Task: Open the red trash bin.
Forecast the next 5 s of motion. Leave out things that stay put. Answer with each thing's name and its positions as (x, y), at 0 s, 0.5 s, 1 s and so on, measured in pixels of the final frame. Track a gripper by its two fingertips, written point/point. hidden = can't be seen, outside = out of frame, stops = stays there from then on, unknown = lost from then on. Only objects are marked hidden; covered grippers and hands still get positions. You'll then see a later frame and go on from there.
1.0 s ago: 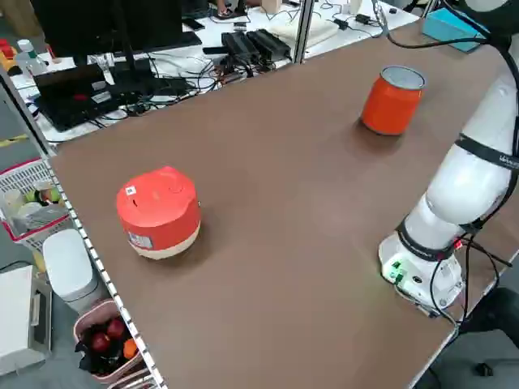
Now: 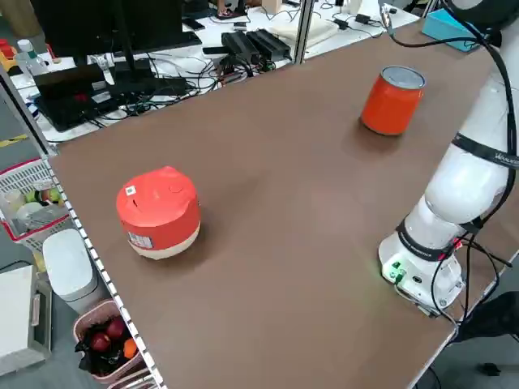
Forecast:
black robot gripper: outside outside outside (386, 72)/(424, 46) (387, 78)/(421, 62) (388, 79)/(414, 71) (388, 79)/(410, 74) (387, 77)/(408, 71) (384, 71)/(405, 63) (382, 64)/(402, 54) outside

